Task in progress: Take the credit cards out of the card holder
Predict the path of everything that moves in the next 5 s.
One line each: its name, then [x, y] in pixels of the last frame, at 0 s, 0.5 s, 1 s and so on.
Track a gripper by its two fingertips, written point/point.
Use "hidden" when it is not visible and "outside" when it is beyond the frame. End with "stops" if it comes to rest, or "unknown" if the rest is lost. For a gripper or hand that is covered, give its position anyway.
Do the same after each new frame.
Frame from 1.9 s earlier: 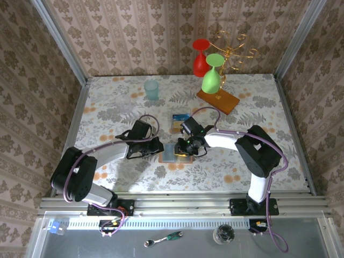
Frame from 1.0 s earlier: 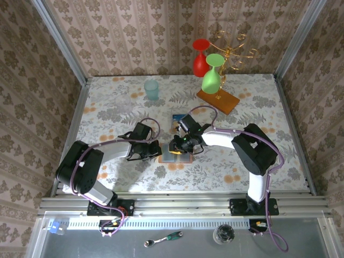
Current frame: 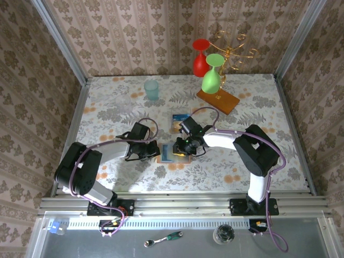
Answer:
robot's left gripper: [159, 154]/[159, 154] [159, 151]/[162, 149] [161, 152]/[162, 151] [159, 154]/[159, 154] [159, 154]/[159, 154] [158, 154]/[159, 154] [159, 149]/[161, 148] [163, 152]/[166, 150] [166, 151]/[168, 150] [172, 147]/[175, 145] [180, 150]/[183, 149]
robot's right gripper: [174, 152]/[177, 153] [175, 152]/[178, 153] [175, 152]/[178, 153] [170, 150]/[172, 151] [171, 152]/[174, 153] [173, 152]/[176, 153] [173, 152]/[176, 153] [173, 152]/[176, 153] [173, 152]/[176, 153] [180, 141]/[183, 143] [186, 141]/[189, 142]

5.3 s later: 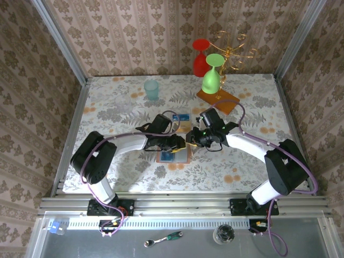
robot's left gripper: [181, 149]/[186, 147] [172, 144]/[177, 142] [159, 150]/[162, 148] [158, 154]/[161, 152] [159, 154]/[161, 153] [159, 154]/[161, 153] [159, 154]/[161, 153] [160, 154]/[161, 153] [159, 151]/[161, 151] [163, 152]/[164, 152] [163, 152]/[165, 151]
robot's right gripper: [186, 141]/[189, 142] [185, 142]/[188, 143] [175, 144]/[179, 145] [173, 149]/[176, 150] stops

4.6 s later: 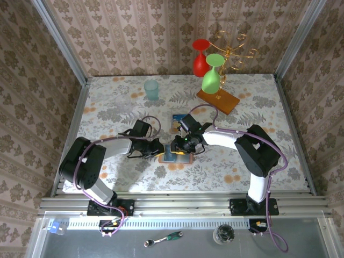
blue credit card: [170, 153] [170, 153] [170, 153] [172, 153] [171, 153] [171, 153] [171, 153] [171, 153] [172, 153] [174, 152] [177, 149]
robot's right gripper: [172, 151]/[176, 152] [172, 151]/[176, 152] [172, 152]/[176, 153] [175, 151]/[179, 152] [175, 151]/[179, 152] [174, 150]/[178, 151] [174, 151]/[178, 152] [175, 152]/[178, 153] [175, 151]/[177, 152] [177, 150]/[179, 151] [181, 148]/[182, 148]

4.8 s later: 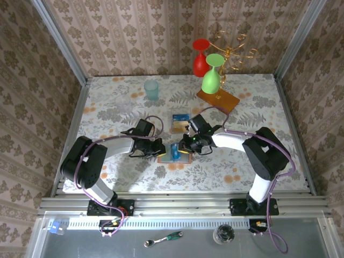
blue credit card: [176, 152] [178, 144] [181, 136] [182, 126] [181, 118] stops
robot's left gripper: [165, 153]/[165, 153] [165, 152]/[165, 151] [163, 147]/[163, 147] [163, 151]/[164, 151] [159, 155]/[160, 155] [159, 153]/[159, 153] [158, 152]/[158, 152] [158, 151]/[158, 151] [158, 152]/[159, 151] [158, 155]/[159, 155] [158, 155]/[159, 155]
robot's right gripper: [179, 149]/[180, 150] [185, 148]/[185, 148] [184, 136]/[185, 135] [185, 124]/[185, 124] [184, 117]/[184, 117] [184, 112]/[184, 112] [184, 115]/[184, 112] [184, 116]/[186, 112] [179, 129]/[182, 127] [176, 133]/[179, 133] [171, 143]/[175, 144]

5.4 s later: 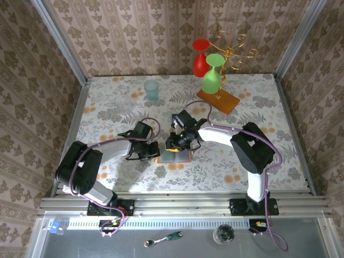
robot's left gripper: [158, 155]/[159, 155] [158, 155]/[158, 155] [158, 155]/[158, 155] [157, 154]/[157, 154] [161, 149]/[165, 148] [166, 150]/[169, 148] [169, 148]/[172, 146] [176, 147]/[180, 146] [180, 149]/[185, 146] [181, 148]/[187, 145] [171, 139]/[177, 136]
robot's right gripper: [167, 149]/[170, 149] [168, 151]/[171, 152] [170, 152]/[174, 152] [173, 153]/[177, 154] [174, 153]/[177, 153] [174, 152]/[177, 153] [175, 148]/[178, 149] [184, 149]/[188, 149] [191, 152]/[195, 152] [193, 154]/[197, 154] [191, 150]/[196, 150]

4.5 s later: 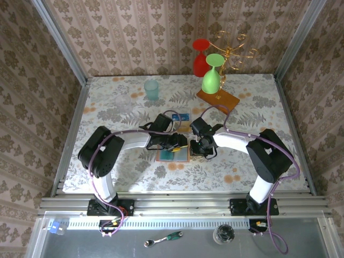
robot's left gripper: [181, 148]/[187, 145] [171, 139]/[177, 136] [160, 148]/[164, 147] [160, 150]/[162, 150] [160, 150]/[162, 150] [162, 150]/[162, 150] [162, 151]/[162, 151] stops
robot's right gripper: [193, 154]/[197, 154] [191, 150]/[196, 150] [181, 147]/[185, 147] [172, 148]/[177, 149] [170, 147]/[174, 148] [169, 148]/[173, 149] [169, 149]/[172, 150] [170, 150]/[174, 151] [172, 150]/[176, 151] stops

